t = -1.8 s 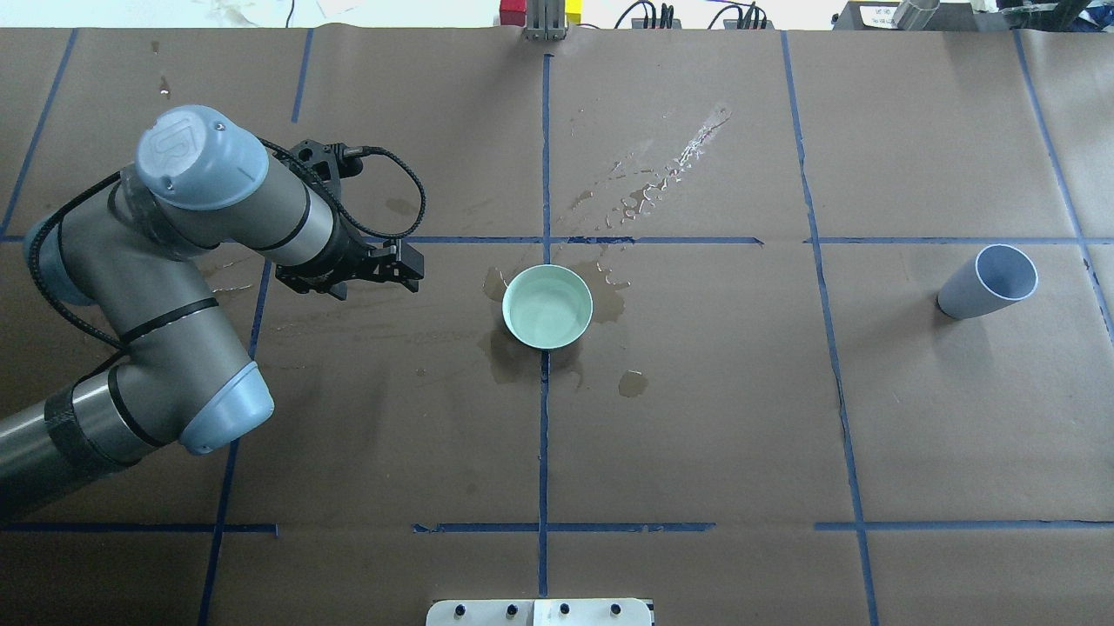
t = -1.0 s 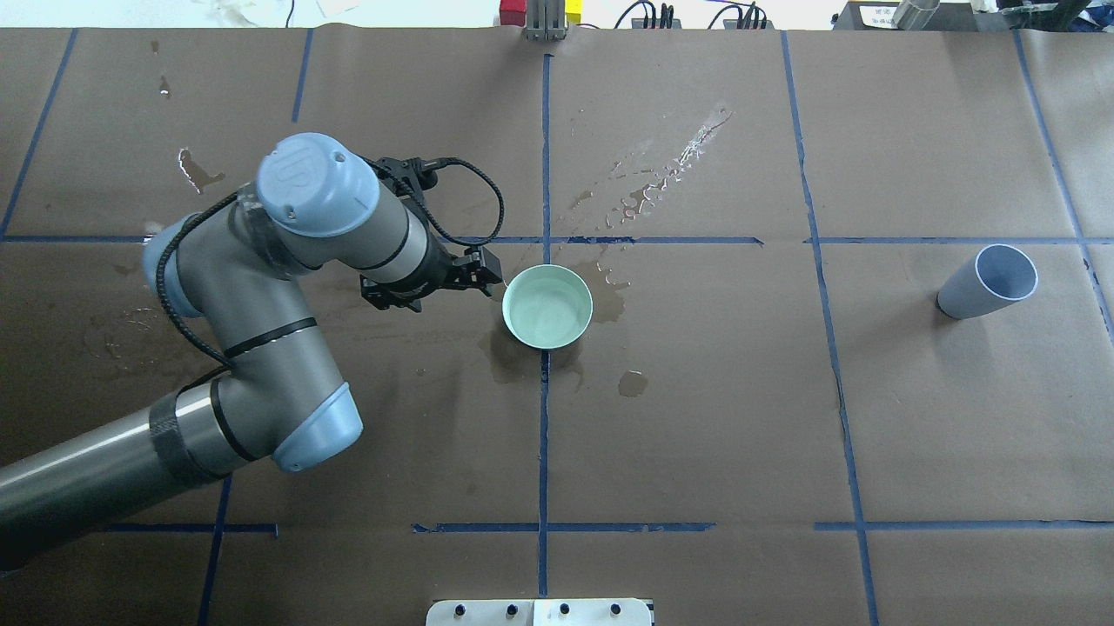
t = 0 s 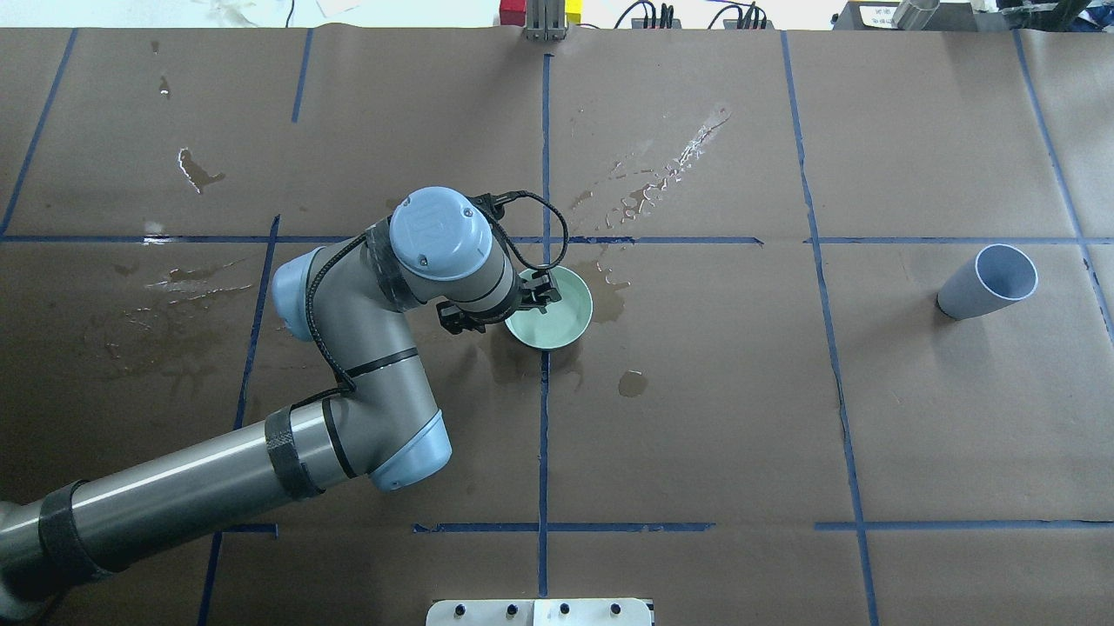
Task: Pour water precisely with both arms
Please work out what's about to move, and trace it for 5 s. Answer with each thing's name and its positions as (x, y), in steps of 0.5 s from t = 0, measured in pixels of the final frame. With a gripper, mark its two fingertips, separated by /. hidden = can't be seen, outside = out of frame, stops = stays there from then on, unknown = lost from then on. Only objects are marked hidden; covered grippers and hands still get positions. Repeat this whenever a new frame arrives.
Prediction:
mint green bowl: (547, 308) (549, 308) (536, 294) (514, 273) (441, 247) (352, 221) (100, 234) (38, 286) (55, 282) (83, 290) (100, 300)
robot's left gripper: (485, 330)/(539, 313) (501, 332)/(529, 324) (514, 325)/(517, 324) (493, 297)/(496, 296) (391, 259)/(393, 259) (226, 223)/(228, 222) (64, 244)/(66, 244) (8, 291)/(10, 291) (23, 290)/(25, 290) (62, 301)/(63, 301) (77, 314)/(79, 314)

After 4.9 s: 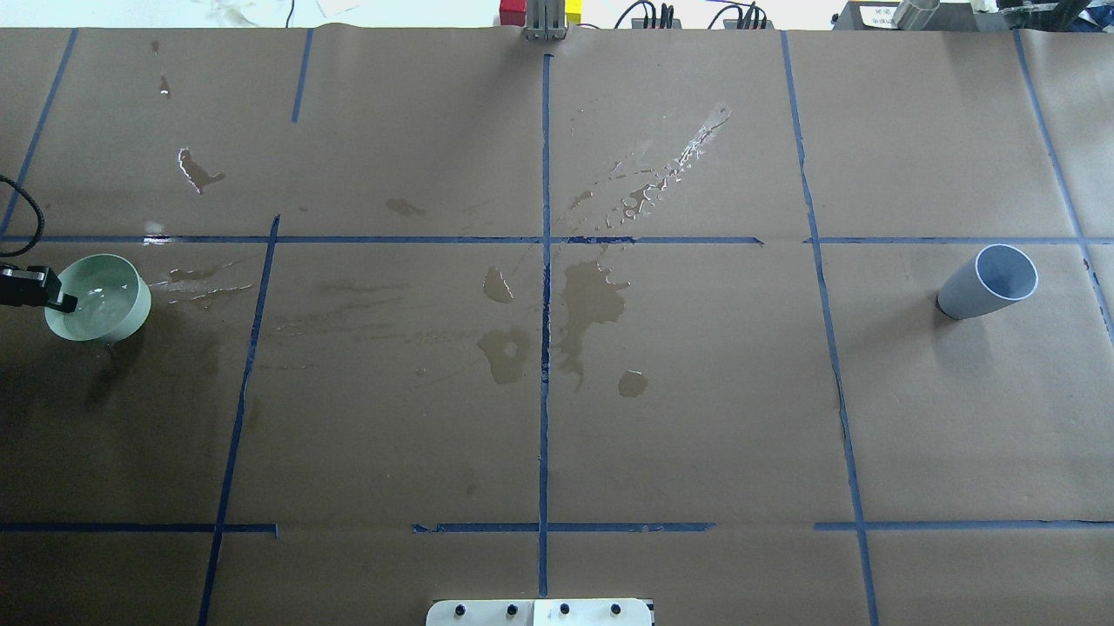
mint green bowl: (97, 297) (106, 305) (114, 314) (122, 322) stops
robot's left gripper: (75, 311)/(77, 311) (85, 323)/(88, 322) (81, 322)/(103, 321) (63, 309)/(114, 308) (5, 275)/(58, 281) outside outside outside outside outside outside

